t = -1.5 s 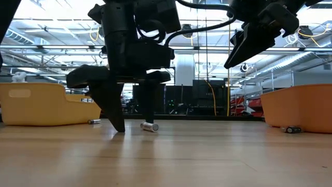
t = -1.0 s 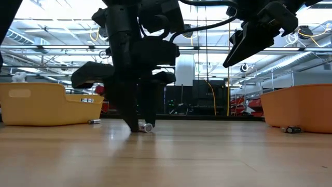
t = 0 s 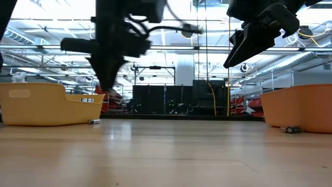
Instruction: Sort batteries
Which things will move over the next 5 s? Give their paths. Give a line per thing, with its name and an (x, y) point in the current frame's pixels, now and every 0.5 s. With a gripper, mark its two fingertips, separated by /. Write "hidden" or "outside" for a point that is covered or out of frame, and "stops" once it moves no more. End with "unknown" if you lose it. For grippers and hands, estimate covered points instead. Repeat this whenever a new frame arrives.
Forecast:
silver and black battery: (94, 122) (94, 122) (94, 122) (94, 122) (93, 121) (96, 121) (101, 121) (102, 121) (99, 122) (94, 121) (91, 121)
yellow plastic basket: (49, 104) (49, 104) (49, 104) (49, 104) (47, 104) (46, 104) (46, 104) (46, 104) (42, 99) (39, 102) (37, 105)
robot's left gripper: (110, 92)/(108, 92) (75, 86)/(70, 89) (109, 88)/(101, 93) (105, 113)/(96, 118) (96, 118)/(90, 123) (102, 123)/(102, 123) (120, 114)/(119, 114) (118, 108)/(110, 113) (102, 116)/(88, 119) (98, 121)/(89, 124) (96, 124)/(93, 124)

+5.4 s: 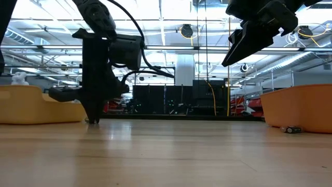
silver and black battery: (91, 121) (84, 97) (62, 83) hidden hidden hidden hidden hidden hidden hidden hidden
yellow plastic basket: (37, 105) (37, 105) (37, 105) (39, 104) (51, 104) (66, 105) stops
robot's left gripper: (95, 124)/(94, 124) (83, 96)/(82, 96) (60, 86)/(56, 88) (62, 107)/(51, 110) (84, 112)/(75, 115) (96, 107)/(89, 111) (120, 68)/(119, 71) (180, 57)/(183, 55) (197, 73)/(201, 74) (198, 73)/(202, 75) (197, 77)/(200, 79)
robot's right gripper: (226, 63)/(223, 65) (228, 64)/(224, 66) (228, 63)/(224, 65) (228, 63)/(224, 65) (228, 63)/(224, 65) (229, 63)/(225, 65) (253, 72)/(243, 76) (282, 111)/(266, 109) (306, 131)/(278, 125) (301, 140)/(286, 137) (292, 139)/(287, 139)

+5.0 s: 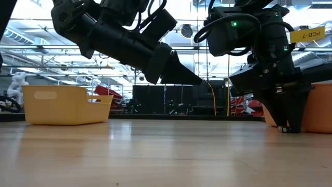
black and copper battery: (285, 129) (280, 128) (261, 128) (222, 128) (222, 128) (223, 127) (248, 92) hidden hidden hidden hidden
black and copper battery: (289, 130) (284, 130) (262, 129) (215, 128) (214, 128) (213, 128) (214, 128) (216, 128) (217, 127) stops
robot's left gripper: (197, 77)/(200, 79) (196, 79)/(199, 81) (196, 78)/(199, 81) (186, 105)/(186, 107) (175, 118)/(173, 121) (178, 114)/(177, 117) (178, 110)/(179, 114) (181, 106)/(183, 109) (184, 102)/(187, 105) (181, 106)/(184, 109) (180, 107)/(182, 111)
robot's right gripper: (292, 139)/(287, 139) (291, 140)/(286, 139) (263, 122)/(262, 122) (247, 121)/(243, 120) (227, 122)/(222, 120) (228, 134)/(227, 134) (246, 94)/(246, 94) (300, 65)/(300, 64) (231, 56)/(232, 60) (216, 108)/(216, 108) (220, 137)/(219, 136)

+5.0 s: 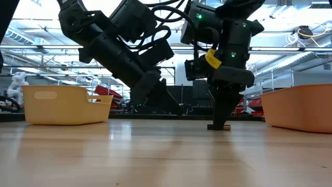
black and copper battery: (219, 127) (256, 96) (283, 62) hidden hidden hidden hidden hidden hidden hidden hidden
robot's left gripper: (180, 107)/(182, 111) (179, 108)/(181, 112) (179, 106)/(181, 111) (171, 68)/(172, 69) (138, 35)/(138, 32) (125, 36)/(124, 35) (110, 50)/(110, 50) (98, 56)/(98, 56) (92, 67)/(92, 67) (87, 65)/(87, 65) (87, 65)/(87, 65)
robot's right gripper: (220, 137)/(219, 136) (240, 83)/(240, 83) (298, 76)/(298, 75) (265, 57)/(268, 57) (241, 19)/(241, 23) (245, 24)/(245, 24) (255, 15)/(255, 15) (260, 23)/(260, 23) (261, 18)/(261, 18) (253, 50)/(253, 50) (253, 53)/(253, 53)

